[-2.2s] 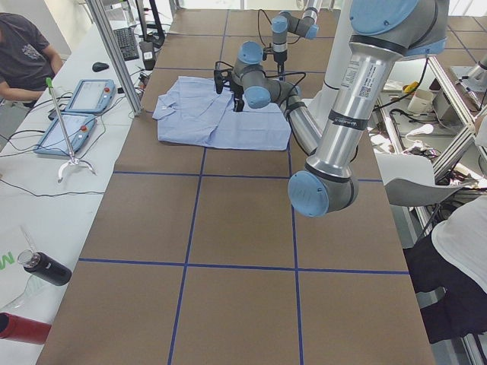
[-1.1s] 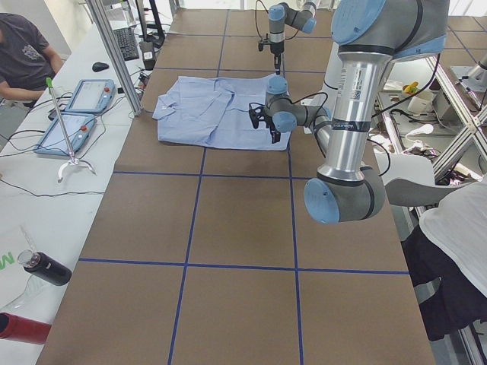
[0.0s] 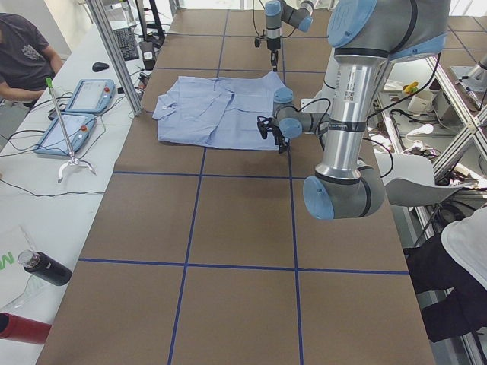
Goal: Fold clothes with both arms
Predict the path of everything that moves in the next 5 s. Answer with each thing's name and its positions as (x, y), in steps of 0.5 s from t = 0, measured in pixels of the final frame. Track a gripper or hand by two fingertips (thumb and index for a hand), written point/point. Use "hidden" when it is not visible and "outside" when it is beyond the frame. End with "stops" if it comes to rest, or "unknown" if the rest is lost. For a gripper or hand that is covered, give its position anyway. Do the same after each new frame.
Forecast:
light blue shirt: (222, 113) (222, 113) (222, 113) (222, 113) (222, 113) (222, 112) (222, 111) (222, 110) (227, 110) (232, 111) (235, 112)
robot's left gripper: (280, 153)/(277, 145) (282, 151)/(278, 143) (283, 151)/(280, 144) (284, 153)/(280, 146) (283, 151)/(281, 146) (282, 148)/(282, 147) (282, 146)/(282, 146) (284, 137)/(284, 137) (294, 129)/(294, 128) (300, 130)/(300, 130) (300, 133)/(300, 133)
robot's right gripper: (276, 72)/(276, 72) (274, 70)/(274, 70) (274, 71)/(274, 70) (274, 71)/(274, 70) (273, 70)/(273, 70) (273, 70)/(273, 70) (272, 69)/(272, 69) (276, 66)/(276, 66) (283, 63)/(283, 63) stops

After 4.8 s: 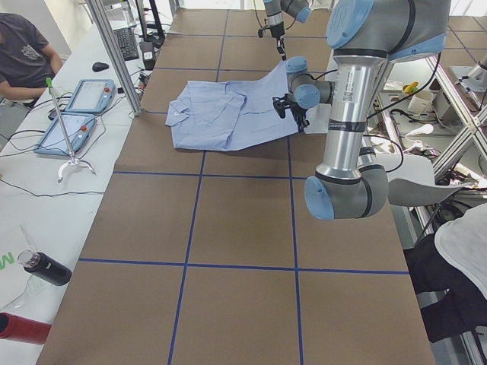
light blue shirt: (235, 112) (235, 112) (234, 113) (233, 114) (231, 114) (228, 114) (225, 115) (220, 115) (215, 116) (211, 116) (207, 116)
robot's left gripper: (301, 132)/(300, 132) (300, 134)/(300, 134) (300, 134)/(300, 134) (297, 133)/(297, 133) (291, 131)/(290, 131) (287, 127)/(287, 127) (278, 126)/(278, 125) (260, 122)/(260, 122) (237, 123)/(237, 123) (219, 123)/(219, 123) (204, 126)/(204, 126)
robot's right gripper: (285, 61)/(285, 60) (283, 61)/(283, 61) (282, 61)/(282, 61) (281, 61)/(281, 61) (278, 60)/(278, 60) (271, 59)/(271, 59) (266, 58)/(266, 58) (253, 57)/(253, 57) (236, 55)/(236, 55) (218, 54)/(218, 54) (206, 57)/(206, 57)

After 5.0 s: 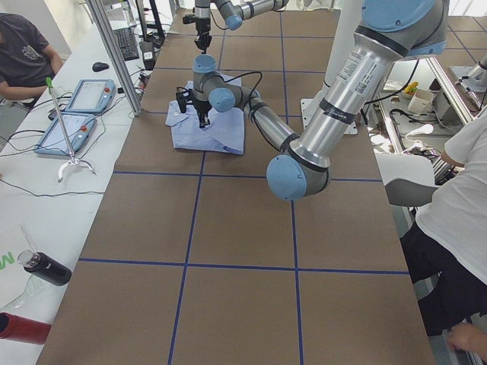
hand on the right: (452, 330)/(448, 346) (472, 241)/(459, 243) (484, 185)/(466, 178) outside outside (453, 200)/(450, 212) (475, 276)/(462, 279) (473, 287)/(458, 287) (463, 273)/(449, 273) (455, 258)/(442, 259) (452, 241)/(440, 243)
hand on the left: outside outside outside outside outside outside (411, 175)/(406, 180) (408, 169)/(403, 174) (404, 161)/(399, 166) (402, 155)/(396, 160) outside
robot's left gripper: (203, 127)/(203, 127) (189, 131)/(189, 131) (186, 132)/(186, 132) (192, 133)/(192, 133) (192, 139)/(192, 139) (191, 145)/(191, 145) (191, 145)/(191, 145) (191, 146)/(190, 142) (189, 144)/(185, 129) (192, 136)/(188, 120) (193, 133)/(189, 117)
robot's right gripper: (205, 57)/(205, 57) (198, 58)/(198, 58) (198, 61)/(198, 61) (202, 68)/(202, 68) (203, 69)/(203, 69) (202, 69)/(202, 69) (200, 68)/(200, 68) (198, 68)/(201, 67) (204, 66)/(210, 61) (225, 75)/(230, 69) (234, 85)/(238, 78)

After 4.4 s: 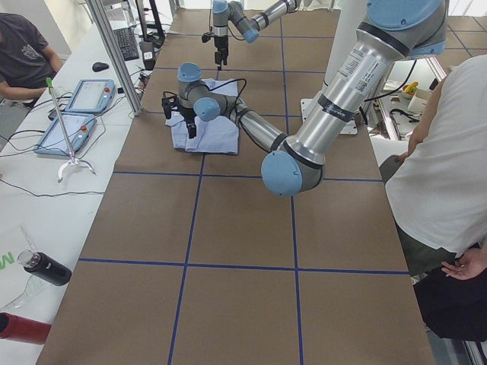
light blue shirt: (204, 117) (204, 117) (204, 117) (204, 117) (204, 117) (205, 117) (216, 110) (232, 104) (248, 101) (256, 99) (256, 99)
hand on the right: (456, 263)/(442, 263) (453, 246)/(440, 247) (450, 229)/(438, 231) (446, 214)/(436, 217) (441, 207)/(432, 210) stops
robot's left gripper: (191, 138)/(187, 122) (193, 134)/(189, 118) (193, 133)/(189, 117) (193, 134)/(189, 118) (193, 134)/(189, 118) (193, 133)/(189, 117) (196, 129)/(192, 113) (198, 130)/(194, 114) (207, 129)/(203, 113) (230, 123)/(226, 108) (240, 129)/(234, 117)
robot's right gripper: (220, 71)/(225, 66) (233, 83)/(237, 77) (234, 84)/(237, 79) (231, 84)/(233, 79) (230, 84)/(233, 80) (233, 82)/(233, 82) (250, 69)/(250, 69) (285, 70)/(285, 69) (293, 67)/(293, 66) (267, 57)/(270, 55) (260, 53)/(263, 51)

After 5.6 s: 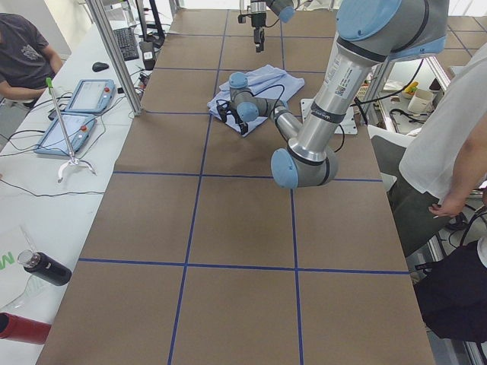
hand on the right: (438, 205)/(428, 208) (434, 205)/(425, 209) (431, 206)/(422, 210) (437, 210)/(428, 216) (449, 213)/(441, 222) (459, 212)/(452, 222) (469, 211)/(463, 221) (459, 214)/(451, 221) stops
robot's left gripper: (243, 134)/(238, 124) (243, 136)/(239, 127) (242, 132)/(241, 131) (242, 130)/(242, 130) (243, 135)/(240, 130) (244, 138)/(239, 129) (244, 138)/(239, 130) (245, 139)/(240, 131) (245, 137)/(242, 132) (244, 133)/(244, 133) (229, 136)/(229, 136)
robot's right gripper: (259, 53)/(262, 52) (258, 54)/(262, 52) (258, 54)/(261, 52) (257, 54)/(260, 52) (256, 54)/(260, 52) (256, 54)/(260, 52) (256, 54)/(260, 52) (255, 53)/(259, 51) (255, 52)/(258, 50) (254, 51)/(258, 49) (250, 48)/(254, 47)

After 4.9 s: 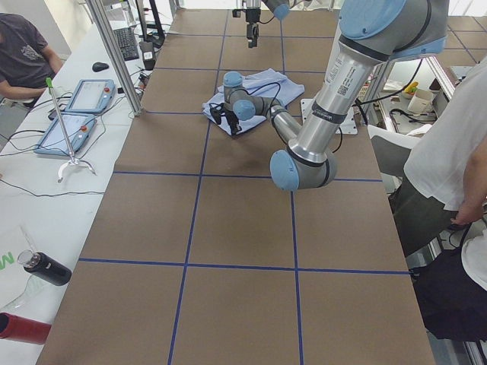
light blue shirt: (253, 100) (243, 109) (236, 109) (229, 109) (226, 110) stops
hand on the right: (458, 215)/(451, 221) (452, 214)/(445, 220) (460, 211)/(454, 217) (469, 208)/(464, 214) (471, 211)/(466, 217) (471, 215)/(465, 222) (470, 215)/(464, 222) (468, 212)/(461, 218) (463, 209)/(456, 215) outside outside
hand on the left: outside outside outside outside outside (393, 140)/(399, 148) (398, 135)/(402, 143) (405, 126)/(409, 133) (409, 119)/(412, 125) outside outside
robot's left gripper: (234, 135)/(234, 134) (202, 137)/(202, 136) (181, 122)/(181, 122) (173, 117)/(173, 117) (172, 120)/(170, 112) (182, 134)/(178, 117) (201, 144)/(198, 126) (207, 148)/(204, 130) stops
robot's right gripper: (251, 49)/(255, 48) (247, 47)/(251, 46) (245, 45)/(249, 45) (244, 44)/(248, 44) (243, 45)/(246, 45) (241, 59)/(244, 56) (231, 82)/(233, 74) (223, 101)/(223, 90) (222, 110)/(221, 98) (225, 111)/(224, 99) (226, 108)/(225, 95)

